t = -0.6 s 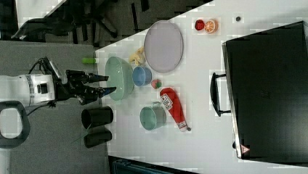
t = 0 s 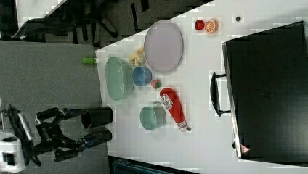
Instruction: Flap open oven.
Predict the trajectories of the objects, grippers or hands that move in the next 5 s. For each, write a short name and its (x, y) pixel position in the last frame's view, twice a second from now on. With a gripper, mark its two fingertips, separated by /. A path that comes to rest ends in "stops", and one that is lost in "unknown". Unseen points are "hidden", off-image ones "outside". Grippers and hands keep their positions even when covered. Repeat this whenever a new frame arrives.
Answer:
oven door with black handle: (228, 95) (228, 95) (228, 95) (228, 95) (228, 95) (228, 95) (228, 95) (228, 95) (225, 94) (219, 93) (218, 93)
black two-finger gripper: (88, 112)/(99, 137) (111, 114)/(119, 132) (133, 116)/(139, 127) (156, 118)/(159, 122) (184, 110)/(188, 112) (211, 102)/(216, 102) (219, 100)/(225, 99) (221, 98)/(227, 98) (217, 97)/(222, 96) (207, 94)/(210, 94) (205, 96)/(209, 96)

